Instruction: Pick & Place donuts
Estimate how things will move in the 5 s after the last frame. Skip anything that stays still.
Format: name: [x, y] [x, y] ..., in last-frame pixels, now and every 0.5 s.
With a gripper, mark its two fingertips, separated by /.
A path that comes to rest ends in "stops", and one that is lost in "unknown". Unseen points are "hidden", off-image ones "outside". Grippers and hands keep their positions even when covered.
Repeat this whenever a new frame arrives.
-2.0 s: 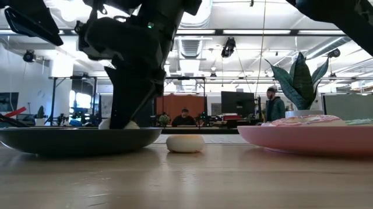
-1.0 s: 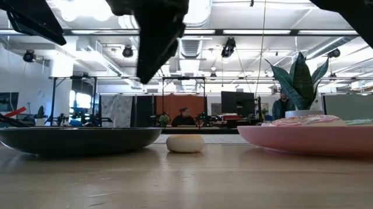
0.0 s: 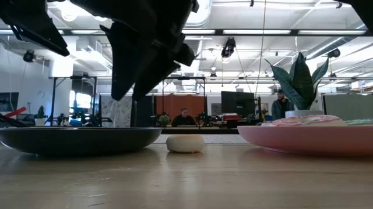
pale glazed donut: [185, 143] [185, 143] [185, 143] [185, 143] [185, 143] [185, 143] [184, 133] [174, 81] [166, 27] [159, 7] [156, 1]
robot's left gripper: [66, 48]/[64, 43] [63, 49]/[61, 44] [70, 45]/[70, 40] [75, 47]/[76, 42] [73, 48]/[74, 43] [74, 48]/[75, 43] [75, 48]/[76, 42] [75, 48]/[76, 42] outside outside outside
robot's right gripper: [118, 96]/[135, 97] [137, 87]/[150, 87] [190, 81]/[198, 83] [220, 85]/[220, 88] [197, 109]/[194, 110] [184, 123]/[182, 116] [183, 149]/[182, 140] [175, 113]/[175, 113] [162, 23]/[162, 23] outside outside

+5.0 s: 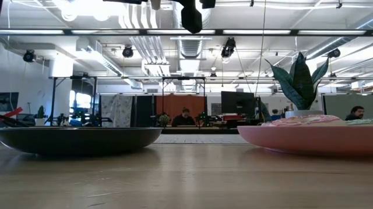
pale glazed donut: [156, 1] [156, 2] [156, 2] [156, 3] [156, 3] [156, 3] [158, 4] [147, 15] [97, 71] [83, 109] hidden
robot's left gripper: outside [139, 2]/[145, 1] outside [140, 1]/outside [144, 6]/[152, 3] [146, 8]/[153, 6] [149, 7]/[149, 7] [141, 12]/[141, 12] [79, 68]/[79, 68] [72, 112]/[72, 112] [82, 126]/[81, 127]
robot's right gripper: outside outside outside outside outside/[156, 0] outside outside/[154, 3] outside/[178, 5] outside/[212, 13] [200, 5]/[209, 20] [200, 4]/[209, 19]

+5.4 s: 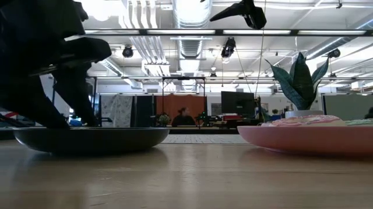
robot's left gripper: [88, 117]/[73, 126] outside outside outside outside [72, 109]/[72, 109] [66, 113]/[66, 108] [66, 72]/[64, 64] [83, 40]/[78, 28] [80, 2]/outside [75, 14]/[69, 5]
robot's right gripper: [200, 4]/[209, 20] [200, 3]/[209, 19] [200, 4]/[209, 19] [200, 4]/[209, 19] [200, 4]/[209, 20] [200, 4]/[209, 20] [201, 5]/[209, 21] [203, 6]/[211, 20] [228, 9]/[231, 29] [277, 4]/[273, 25] [294, 38]/[288, 55]

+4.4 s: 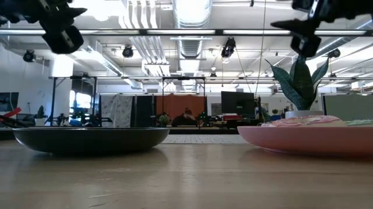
robot's left gripper: [80, 6]/outside [76, 15]/[71, 6] [72, 12]/[67, 3] [71, 16]/[66, 7] [90, 42]/[87, 37] [91, 54]/[88, 50] stops
robot's right gripper: [272, 3]/[268, 24] [292, 24]/[286, 42] [301, 80]/[296, 93] [301, 80]/[297, 93] [301, 79]/[296, 92] [301, 79]/[296, 92] [301, 79]/[296, 92] [303, 78]/[298, 92] [311, 37]/[298, 47] [318, 41]/[302, 49] [317, 48]/[301, 56]

